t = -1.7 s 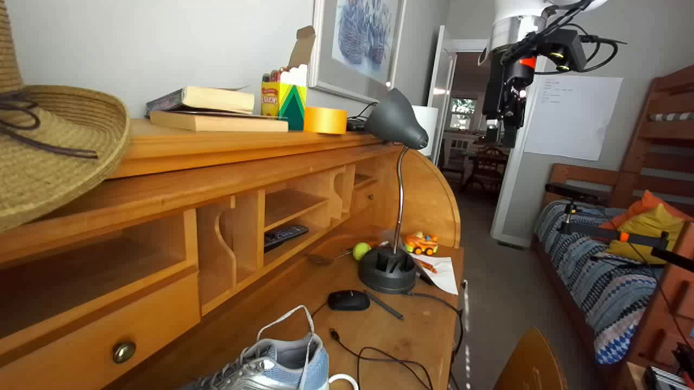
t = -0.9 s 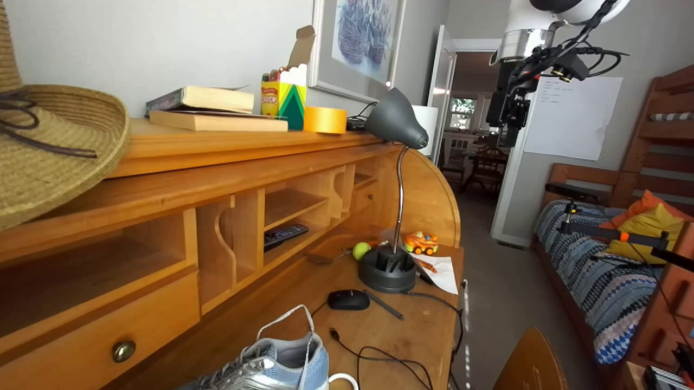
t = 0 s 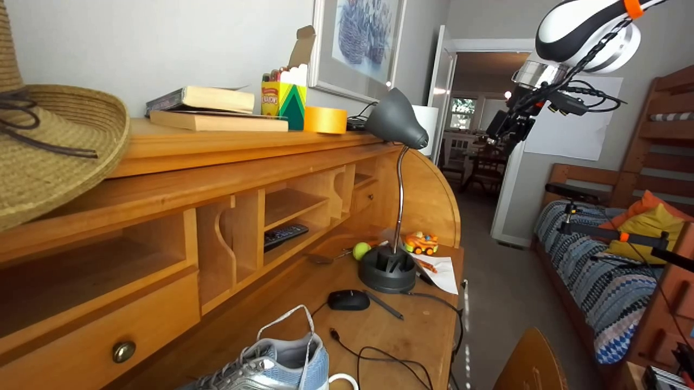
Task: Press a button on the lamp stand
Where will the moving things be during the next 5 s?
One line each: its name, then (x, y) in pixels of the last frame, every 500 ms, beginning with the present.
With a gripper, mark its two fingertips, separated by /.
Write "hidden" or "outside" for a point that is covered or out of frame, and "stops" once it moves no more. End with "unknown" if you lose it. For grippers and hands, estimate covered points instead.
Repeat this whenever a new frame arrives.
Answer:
gripper: (506, 154)/(489, 154) (495, 155)/(479, 153) (474, 167)/(463, 164) (443, 177)/(440, 176) (408, 183)/(408, 183) (398, 194)/(397, 194) (404, 199)/(404, 199) (411, 202)/(411, 202) (410, 201)/(410, 201) (418, 211)/(418, 211) (407, 212)/(407, 212)

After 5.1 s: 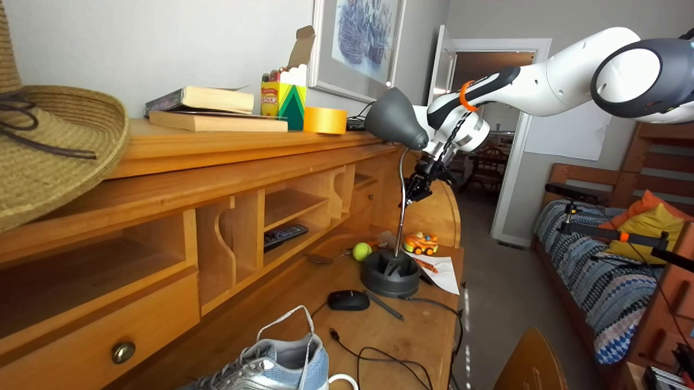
gripper: (402, 210)/(402, 210) (395, 221)/(395, 221) (395, 222)/(395, 223) (393, 234)/(393, 234) (398, 240)/(398, 240) (402, 243)/(402, 243) (397, 249)/(398, 249) stops

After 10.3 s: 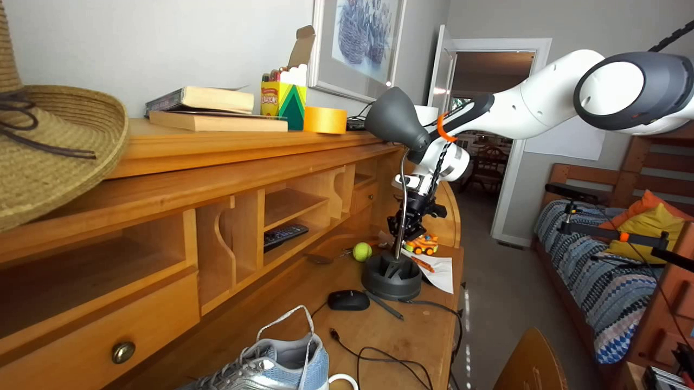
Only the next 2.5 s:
gripper: (397, 253)/(397, 253) (397, 255)/(397, 255) (396, 250)/(396, 250) (396, 238)/(397, 238) (412, 215)/(419, 218) (455, 198)/(467, 203)

